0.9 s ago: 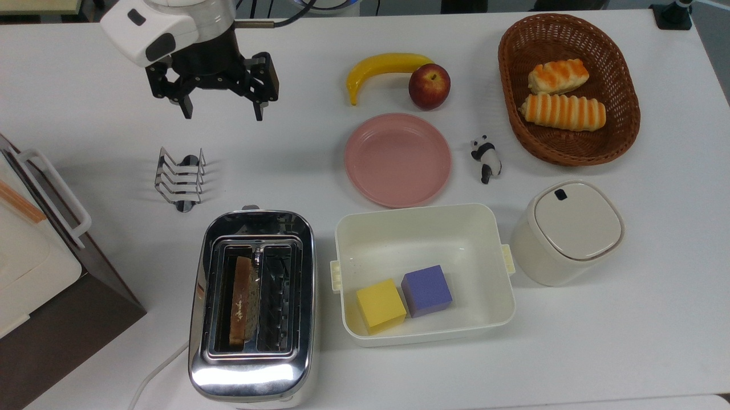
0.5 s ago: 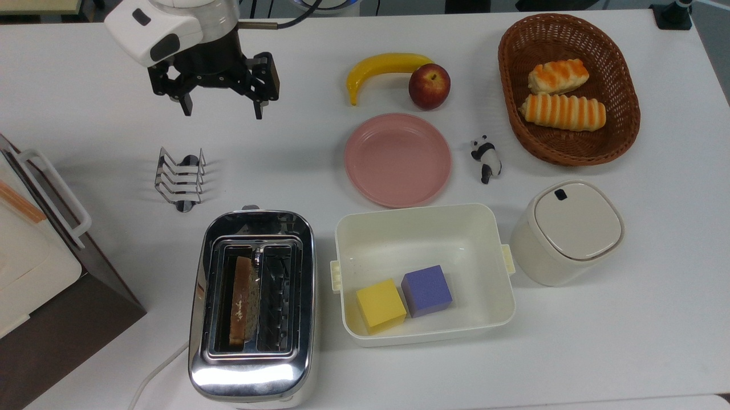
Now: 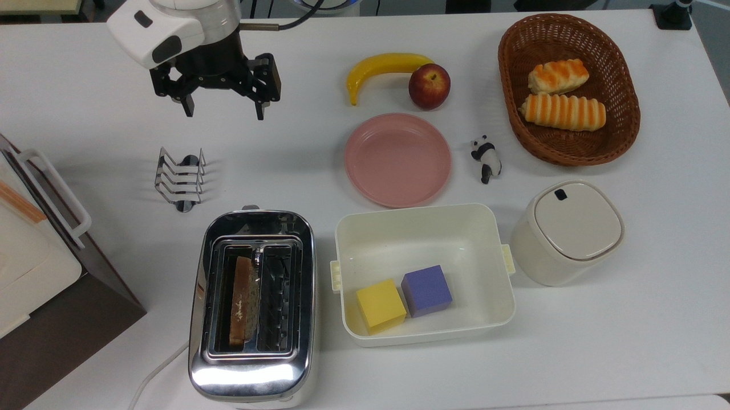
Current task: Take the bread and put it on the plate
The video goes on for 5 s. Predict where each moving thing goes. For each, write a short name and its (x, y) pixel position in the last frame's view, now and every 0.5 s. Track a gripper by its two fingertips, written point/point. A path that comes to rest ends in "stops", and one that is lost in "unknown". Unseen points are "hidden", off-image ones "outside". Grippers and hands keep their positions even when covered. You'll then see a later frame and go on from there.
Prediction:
slice of brown bread: (246, 298) (246, 298) (246, 298) (246, 298) (246, 298) (246, 298) (242, 299) (227, 300) (194, 273) (189, 192) (236, 134)
gripper: (193, 113)/(258, 116) (194, 135)/(259, 138) (184, 191)/(249, 202) (185, 227)/(247, 244) (213, 249)/(276, 263) (227, 266)/(271, 276) (240, 274)/(247, 276) (231, 275)/(238, 276) (197, 226)/(204, 227) (180, 148)/(187, 149) (229, 96)/(236, 97)

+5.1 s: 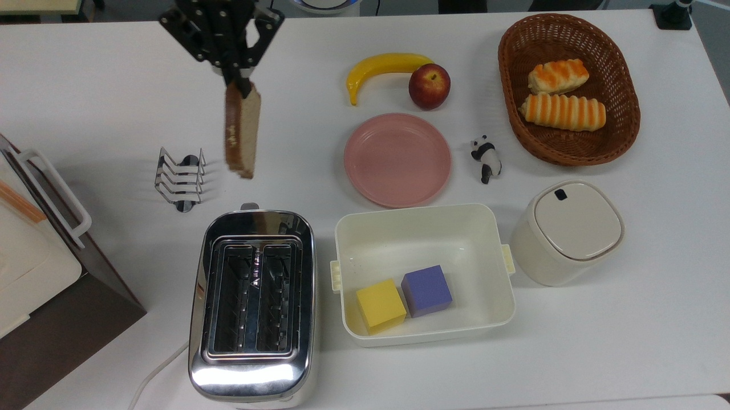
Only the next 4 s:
slice of brown bread: (242, 128) (312, 120) (359, 127) (382, 141) (396, 152) (409, 171) stops
gripper: (238, 94)/(244, 94) (309, 90)/(315, 90) (362, 107)/(368, 106) (387, 125)/(392, 125) (406, 133)/(411, 132) (401, 132)/(445, 124) (372, 123)/(429, 116) (275, 102)/(338, 104) (213, 98)/(277, 103)

